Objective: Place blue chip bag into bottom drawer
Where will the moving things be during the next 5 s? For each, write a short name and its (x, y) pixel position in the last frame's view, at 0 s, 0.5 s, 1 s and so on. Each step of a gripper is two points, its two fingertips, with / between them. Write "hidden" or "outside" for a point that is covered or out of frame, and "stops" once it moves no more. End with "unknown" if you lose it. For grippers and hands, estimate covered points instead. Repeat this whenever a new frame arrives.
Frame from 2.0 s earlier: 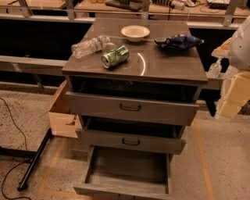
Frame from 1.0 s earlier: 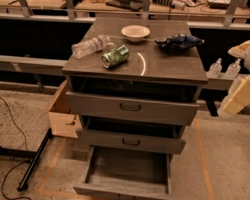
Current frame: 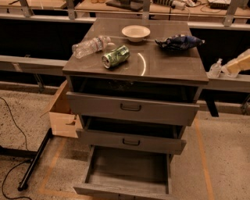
blue chip bag: (179, 42) (179, 42) (179, 42) (179, 42) (179, 42) (179, 42) (179, 42) (179, 41) (180, 40) (188, 42) (188, 50)
robot gripper: (223, 70)/(248, 30) (220, 63)/(248, 26) (210, 57)/(248, 22) (200, 51)/(244, 18) (193, 50)/(233, 18) (184, 51)/(221, 21) (180, 49)/(209, 26) (184, 43)/(197, 31) (189, 40)/(193, 37) (201, 41)/(204, 38) (205, 48)/(207, 45)

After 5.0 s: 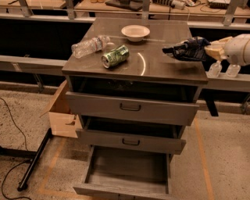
blue chip bag: (188, 50) (186, 52) (183, 59) (181, 71) (182, 88) (183, 106) (176, 120) (148, 147) (131, 167) (131, 173) (136, 174)
robot gripper: (205, 48)/(207, 45) (202, 51)/(205, 47) (200, 57)/(203, 53) (199, 68)/(202, 64) (202, 85)/(204, 79) (205, 101)/(206, 95) (198, 115)/(199, 109) (168, 143)/(169, 138) (150, 163)/(151, 158) (148, 169)/(149, 164) (151, 170)/(153, 166)

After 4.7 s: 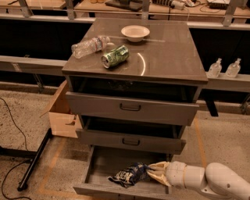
blue chip bag: (130, 175) (139, 173) (148, 171) (150, 170) (150, 170) (148, 170) (145, 170) (142, 169) (143, 174) (145, 178) (145, 178)
robot gripper: (147, 171)/(148, 166) (154, 170)/(155, 166) (160, 169)/(162, 165) (162, 168)/(163, 164) (161, 168)/(163, 164) (159, 169)/(161, 165) (156, 169)/(158, 165) (153, 168)/(154, 165) (149, 174)/(157, 162) (151, 178)/(162, 161) (164, 175)/(168, 172)

